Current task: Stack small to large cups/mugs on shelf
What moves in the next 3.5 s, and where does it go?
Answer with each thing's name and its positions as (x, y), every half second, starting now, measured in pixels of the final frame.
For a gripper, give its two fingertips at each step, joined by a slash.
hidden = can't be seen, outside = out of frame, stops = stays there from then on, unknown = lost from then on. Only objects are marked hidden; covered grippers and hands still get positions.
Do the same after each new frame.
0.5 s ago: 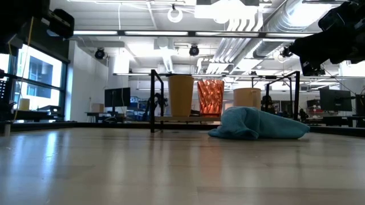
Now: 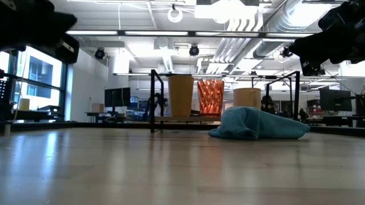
robot's left gripper: (73, 17)/(72, 16) (86, 43)/(85, 42) (87, 46)/(86, 46) stops

